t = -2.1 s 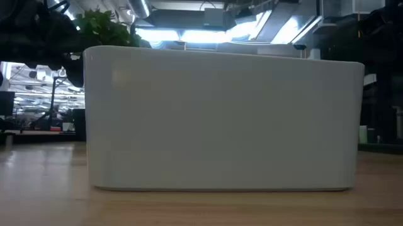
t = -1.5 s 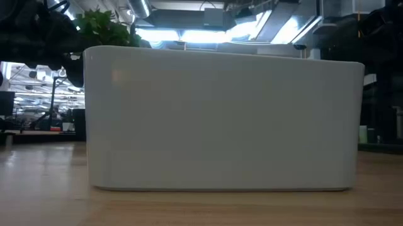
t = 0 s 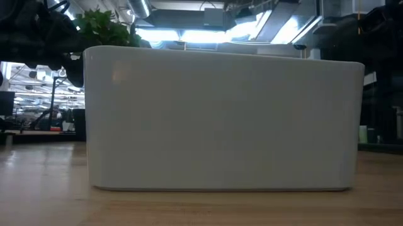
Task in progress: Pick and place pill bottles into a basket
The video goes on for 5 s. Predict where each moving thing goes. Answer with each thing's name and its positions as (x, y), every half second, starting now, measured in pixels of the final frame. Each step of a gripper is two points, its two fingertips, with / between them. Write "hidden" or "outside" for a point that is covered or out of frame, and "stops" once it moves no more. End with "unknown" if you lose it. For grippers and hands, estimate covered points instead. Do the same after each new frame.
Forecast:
left gripper: (81, 85)/(104, 70) (81, 85)/(104, 70) (81, 80)/(106, 65) (79, 54)/(110, 40) outside outside (137, 59)/(165, 57) (123, 81)/(153, 79) (120, 97)/(150, 95) (125, 110)/(147, 109) (127, 106)/(149, 105)
right gripper: (322, 41)/(334, 65) (325, 6)/(334, 53) (331, 0)/(324, 45) (327, 5)/(334, 48) (337, 5)/(344, 0) (328, 5)/(338, 2) (311, 1)/(329, 12) (298, 4)/(322, 15) (293, 8)/(319, 17) stops

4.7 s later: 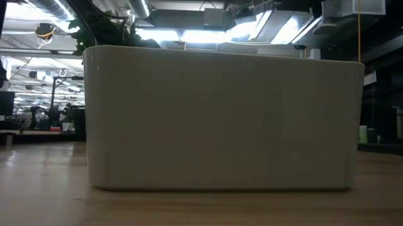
left gripper: (126, 110)/(147, 109) (128, 104)/(150, 102) (169, 21)/(176, 15) (158, 14)/(178, 15) (148, 8)/(181, 15) (145, 53)/(182, 59) (156, 102)/(196, 101) (181, 63)/(200, 55) outside outside outside
right gripper: (291, 9)/(317, 18) (291, 9)/(317, 18) (291, 9)/(317, 16) (294, 5)/(313, 13) (297, 1)/(308, 9) (297, 0)/(305, 7) outside outside (311, 20)/(325, 31) (301, 82)/(327, 88) (292, 92)/(317, 98)

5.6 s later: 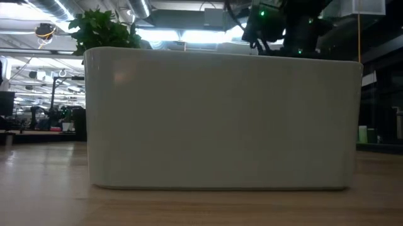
right gripper: (280, 105)/(303, 110) (282, 107)/(300, 111) (280, 91)/(296, 95) (266, 37)/(276, 47) (261, 56)/(275, 67) (256, 76)/(273, 88) (256, 83)/(274, 96) (265, 71)/(277, 83) (273, 60)/(281, 71) (278, 53)/(283, 64) outside

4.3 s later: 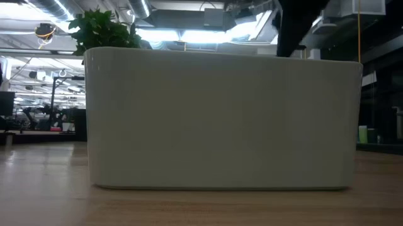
white pill bottle: hidden hidden hidden hidden hidden hidden hidden hidden hidden (181, 1) (169, 8)
left gripper: outside outside (132, 45)/(178, 50) (140, 50)/(191, 44) (154, 51)/(198, 48) (151, 97)/(192, 95) (155, 101)/(188, 99) (158, 105)/(185, 103) (159, 70)/(188, 66) (160, 25)/(194, 19) (146, 12)/(186, 4)

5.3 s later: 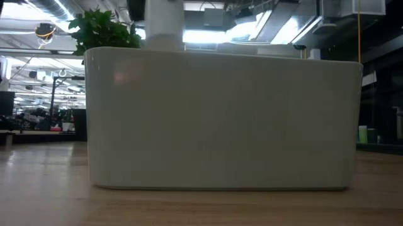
white rectangular basket: (222, 120) (222, 120) (216, 119) (210, 117) stops
white pill bottle: (164, 20) (158, 14) hidden hidden hidden hidden hidden hidden hidden hidden hidden
left gripper: (138, 20)/(181, 9) (122, 13)/(184, 0) (127, 58)/(176, 50) (132, 104)/(169, 100) (130, 98)/(164, 94) (137, 57)/(159, 53) (150, 5)/(161, 10) outside outside outside outside
right gripper: outside outside outside outside outside outside outside (266, 56)/(277, 59) (251, 88)/(271, 91) (243, 109)/(265, 112) (243, 116)/(261, 119)

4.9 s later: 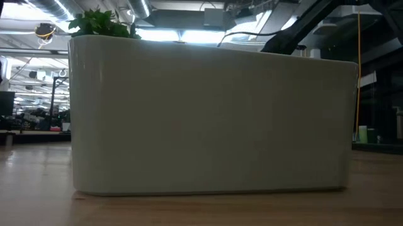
white rectangular basket: (210, 117) (210, 117) (210, 117) (210, 117) (210, 117) (210, 117) (210, 117) (212, 117) (221, 117) (232, 118) (236, 118)
white pill bottle: hidden hidden (266, 45) (287, 13) (292, 19) (301, 28) (302, 37) (301, 44) hidden hidden hidden
right gripper: (243, 116)/(261, 119) (244, 114)/(261, 117) (260, 62)/(275, 66) (277, 10)/(304, 15) (271, 9)/(312, 4) (267, 15)/(317, 14) (263, 23)/(317, 30) (270, 54)/(323, 65) (289, 99)/(341, 107) (289, 97)/(348, 104) (283, 82)/(340, 91)

